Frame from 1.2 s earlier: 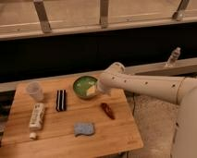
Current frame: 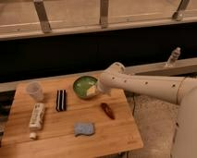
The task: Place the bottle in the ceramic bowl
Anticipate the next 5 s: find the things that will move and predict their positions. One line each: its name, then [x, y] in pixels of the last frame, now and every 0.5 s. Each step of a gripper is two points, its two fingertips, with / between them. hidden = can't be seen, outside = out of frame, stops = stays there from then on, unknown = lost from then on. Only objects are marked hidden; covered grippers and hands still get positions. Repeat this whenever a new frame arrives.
white plastic bottle: [37, 119] [37, 119] [37, 119] [37, 119] [37, 119] [37, 119] [37, 119] [37, 119] [37, 119] [39, 120] [43, 121]
robot's right gripper: [88, 94]/[107, 94] [88, 94]/[107, 94] [88, 94]/[107, 94] [80, 95]/[99, 92] [56, 102]/[76, 95] [56, 102]/[76, 95] [48, 104]/[68, 96] [26, 112]/[48, 101] [29, 117]/[49, 104] [33, 120]/[50, 109] [38, 117]/[43, 114]

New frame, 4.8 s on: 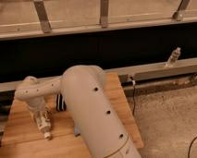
white plastic bottle: [42, 121] [43, 119] [48, 104] [54, 88] [62, 77] [67, 74] [76, 73] [88, 76] [87, 79] [85, 81] [88, 84]
robot's right gripper: [36, 119]/[45, 112] [38, 113]/[40, 112] [35, 101]/[36, 101] [45, 83]/[47, 82] [60, 69]/[61, 69] [62, 67]/[64, 67] [71, 66]/[72, 66] [85, 68]/[86, 68] [82, 72]/[83, 72] [80, 77]/[81, 77] [82, 80]/[85, 79]

